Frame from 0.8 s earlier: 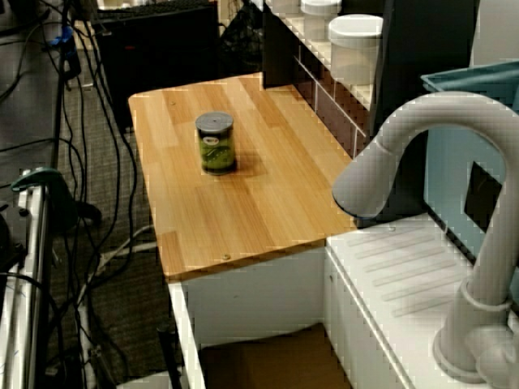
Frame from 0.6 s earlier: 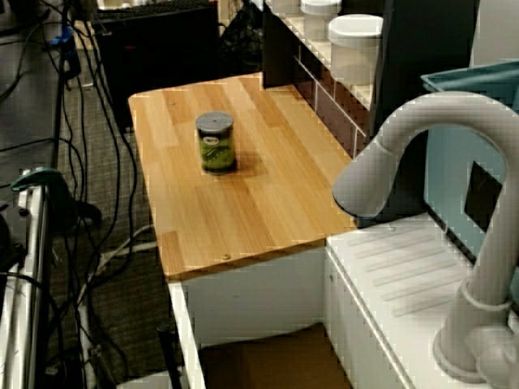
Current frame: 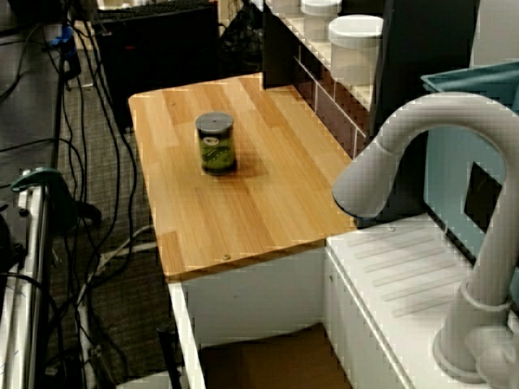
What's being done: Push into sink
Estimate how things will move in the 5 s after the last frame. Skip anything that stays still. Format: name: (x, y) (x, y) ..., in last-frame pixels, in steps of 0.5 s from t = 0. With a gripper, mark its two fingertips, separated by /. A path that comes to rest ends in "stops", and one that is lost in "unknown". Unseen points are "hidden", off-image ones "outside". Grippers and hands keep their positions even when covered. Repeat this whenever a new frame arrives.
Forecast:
green food can: (217, 143) (217, 143) (217, 143) (217, 144) (217, 144) (217, 149) (219, 171) (221, 194) (229, 210) (238, 223) (259, 253)
black robot gripper: (65, 34)/(94, 18) (94, 51)/(122, 35) (124, 70)/(153, 54) (151, 90)/(181, 73) (166, 108)/(196, 91) (179, 128)/(209, 111) (184, 155)/(217, 137) (188, 183)/(225, 163) (195, 205)/(234, 185) (204, 222)/(243, 202) (214, 224)/(252, 204)

